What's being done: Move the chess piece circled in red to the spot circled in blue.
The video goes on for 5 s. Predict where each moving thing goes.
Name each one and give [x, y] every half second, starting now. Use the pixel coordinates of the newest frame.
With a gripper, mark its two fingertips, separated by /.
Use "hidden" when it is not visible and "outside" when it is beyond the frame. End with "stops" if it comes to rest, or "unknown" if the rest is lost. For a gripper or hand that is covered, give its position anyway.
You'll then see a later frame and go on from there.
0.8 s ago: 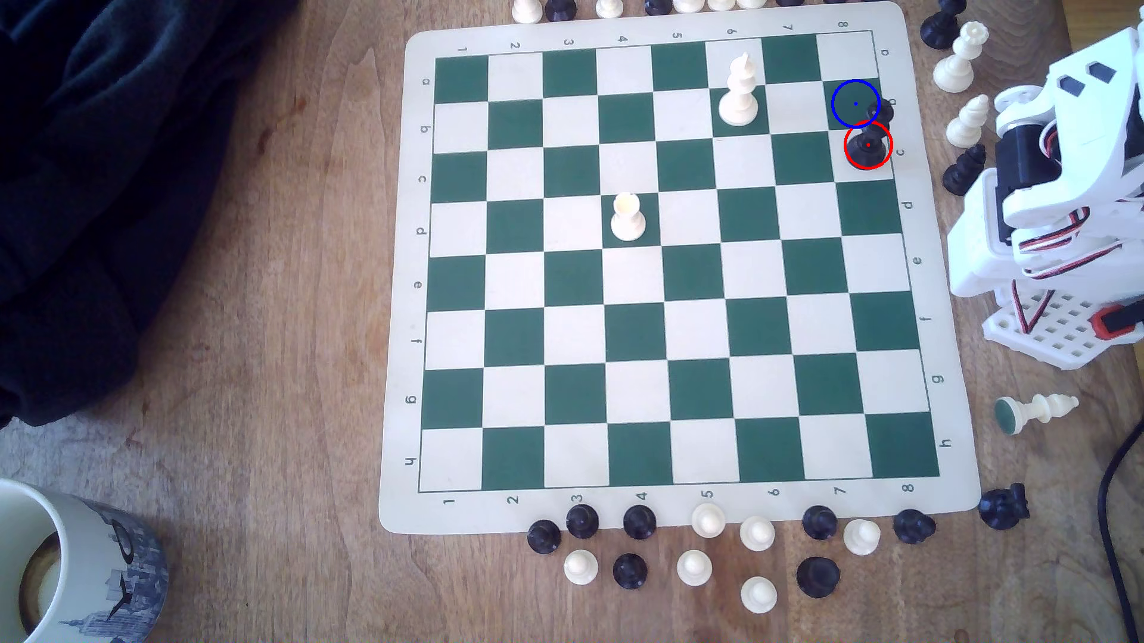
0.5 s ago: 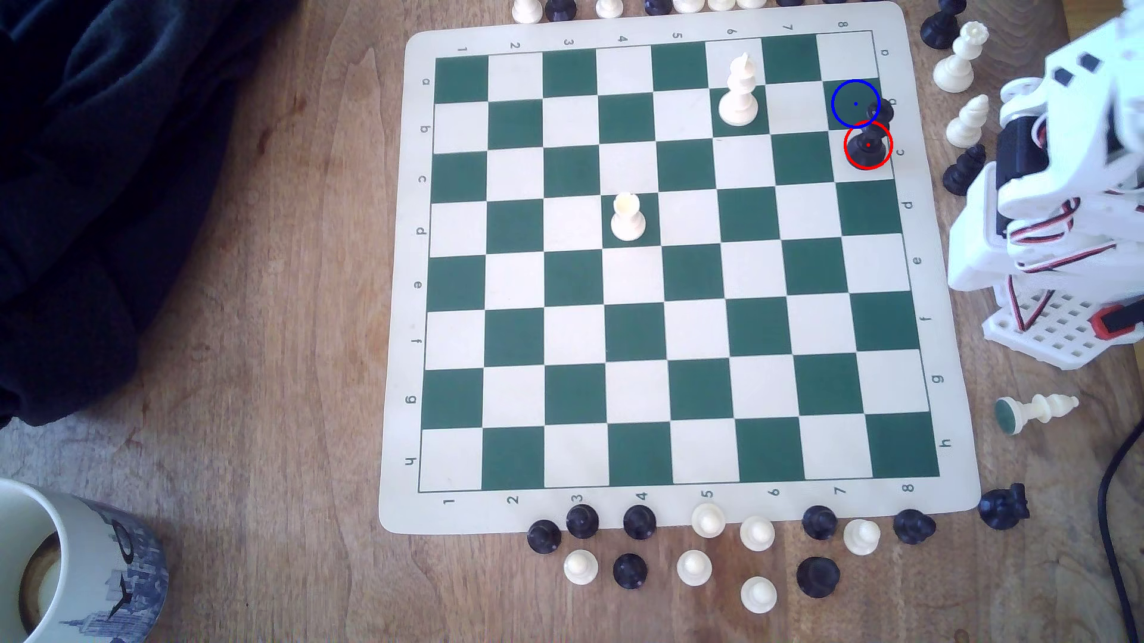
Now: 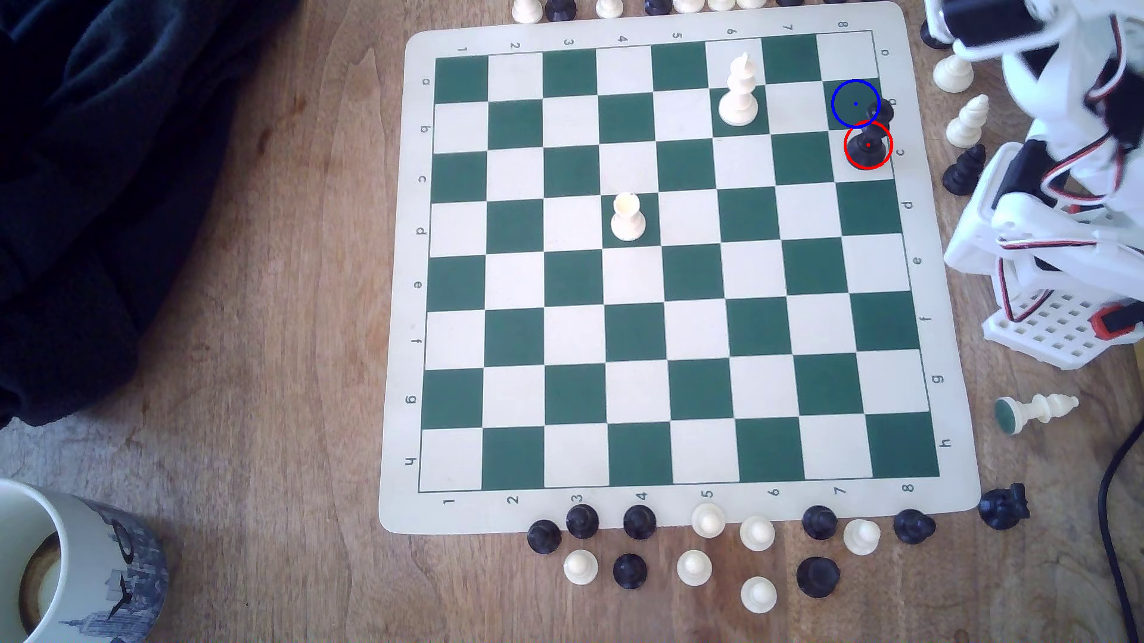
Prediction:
black chess king: [872, 136] [872, 136] [872, 136] [872, 136] [872, 136] [872, 136] [872, 136] [892, 145] [875, 115] [862, 91] [860, 93]
gripper: outside outside [905, 9]/[889, 21] [888, 43]/[866, 59] [889, 66]/[867, 83] [883, 78]/[864, 94] [874, 76]/[861, 87] [883, 82]/[875, 89] [876, 52]/[867, 58] [857, 28]/[848, 33] [854, 29]/[846, 35]

